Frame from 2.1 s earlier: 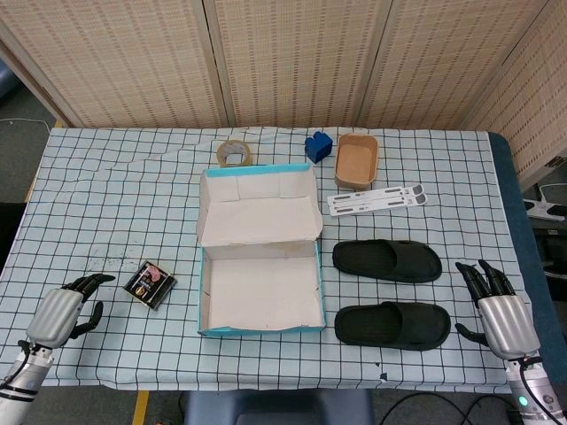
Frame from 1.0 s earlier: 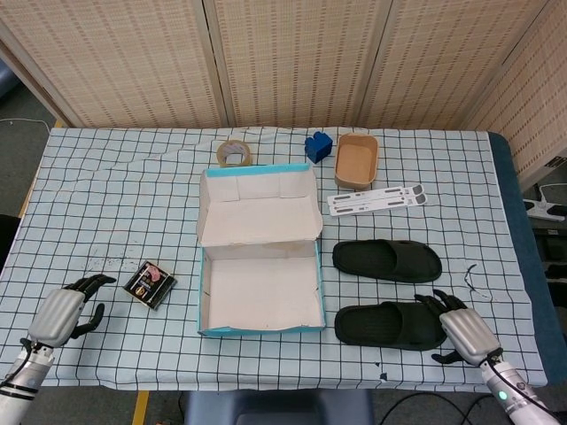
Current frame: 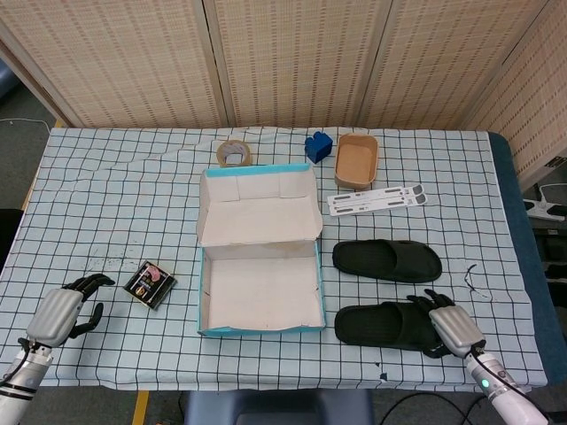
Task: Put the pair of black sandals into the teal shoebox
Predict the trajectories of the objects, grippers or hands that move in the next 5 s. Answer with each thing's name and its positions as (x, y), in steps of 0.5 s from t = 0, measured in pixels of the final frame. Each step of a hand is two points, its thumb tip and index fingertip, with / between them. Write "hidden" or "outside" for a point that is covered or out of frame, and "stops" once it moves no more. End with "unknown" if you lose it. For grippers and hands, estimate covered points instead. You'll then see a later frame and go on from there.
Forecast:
black sandal: (392, 325) (396, 321) (404, 308) (363, 301) (288, 300) (277, 307) (272, 305) (277, 307) stops
right robot hand: (423, 352)/(408, 297) (427, 344)/(414, 298) (439, 336)/(434, 284) (398, 323)/(395, 274) (321, 306)/(310, 269) (303, 310)/(290, 275) (299, 309)/(285, 275) (302, 300)/(286, 261) (360, 295)/(344, 239) (402, 292)/(391, 234) (406, 286)/(398, 235)

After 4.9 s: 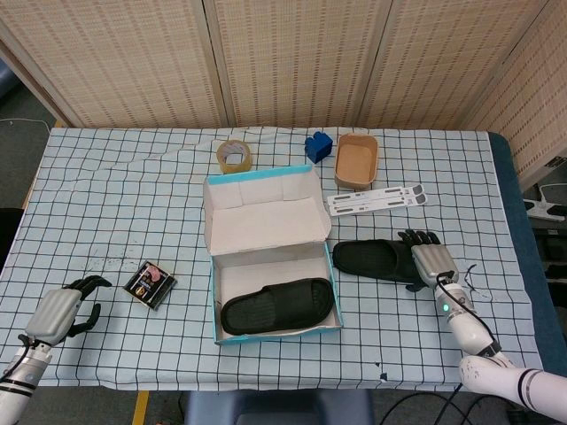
black sandal: (278, 307) (278, 307) (278, 307) (278, 307) (278, 307) (278, 307) (278, 307) (281, 309) (291, 305) stops
black sandal: (388, 260) (388, 260) (399, 245) (369, 243) (301, 262) (273, 268) (265, 274) (272, 277) (285, 272) stops
teal shoebox: (270, 255) (270, 255) (270, 255) (270, 255) (270, 255) (270, 255) (270, 255) (275, 255) (283, 250) stops
right robot hand: (407, 287)/(399, 234) (401, 282)/(396, 241) (414, 270)/(414, 225) (391, 270)/(390, 219) (326, 282)/(316, 234) (292, 285)/(280, 243) (285, 288)/(273, 248) (292, 289)/(279, 251) (300, 287)/(291, 242) (299, 292)/(288, 244) (292, 302)/(276, 256)

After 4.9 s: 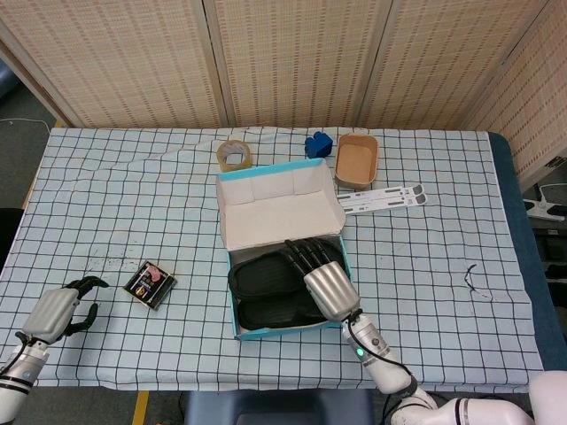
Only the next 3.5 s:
black sandal: (293, 305) (293, 305) (293, 305) (301, 308) (308, 308) (311, 308) (308, 313) (308, 313)
black sandal: (286, 269) (286, 269) (286, 269) (299, 277) (308, 277) stops
teal shoebox: (285, 250) (285, 250) (285, 250) (299, 251) (310, 250) (315, 250) (311, 253) (311, 253)
brown paper tray: (356, 161) (356, 161) (356, 161) (362, 160) (369, 159) stops
right robot hand: (297, 303)/(279, 251) (272, 298)/(264, 274) (262, 287)/(259, 264) (276, 288)/(273, 266) (284, 284)/(283, 264) (287, 282)/(284, 261) (313, 282)/(306, 252) (445, 297)/(447, 249)

